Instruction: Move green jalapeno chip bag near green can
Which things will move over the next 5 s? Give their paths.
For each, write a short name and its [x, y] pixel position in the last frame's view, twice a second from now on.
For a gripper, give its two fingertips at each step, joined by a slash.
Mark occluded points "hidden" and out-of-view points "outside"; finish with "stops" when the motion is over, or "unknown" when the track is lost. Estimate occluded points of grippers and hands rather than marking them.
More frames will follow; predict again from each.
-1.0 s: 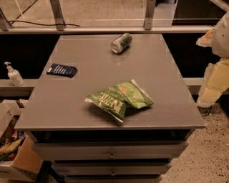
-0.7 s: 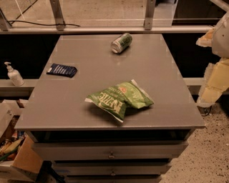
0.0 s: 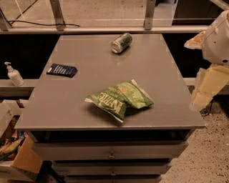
green jalapeno chip bag: [120, 99] [120, 99] [120, 99] [120, 99] [120, 99] [119, 97] [119, 94] [120, 92] [121, 90] [124, 81] [133, 65]
robot gripper: [185, 45]/[194, 109] [163, 55]/[174, 117] [148, 61]/[158, 120] [135, 66]/[144, 121] [123, 70]/[130, 122] [119, 80]/[122, 111] [119, 83]/[121, 102] [121, 83]/[122, 95] [123, 80]/[123, 91] [127, 71]/[127, 81] [135, 55]/[135, 66]

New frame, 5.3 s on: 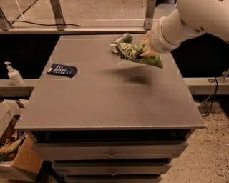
green jalapeno chip bag: [138, 55] [140, 49] [141, 43] [142, 43] [143, 44] [144, 46] [144, 48] stops
robot gripper: [140, 45]/[140, 55] [142, 40]/[142, 50] [143, 34]/[144, 44] [144, 35]/[144, 44] [145, 36]/[145, 45] [146, 38]/[146, 47] [146, 40]/[146, 49] [146, 41]/[146, 50] [145, 39]/[145, 57] [148, 29]/[147, 65] [150, 26]/[148, 69]

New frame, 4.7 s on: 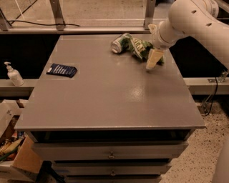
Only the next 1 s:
robot gripper: [149, 26]/[148, 68] [151, 27]/[148, 70] [152, 30]/[146, 75]

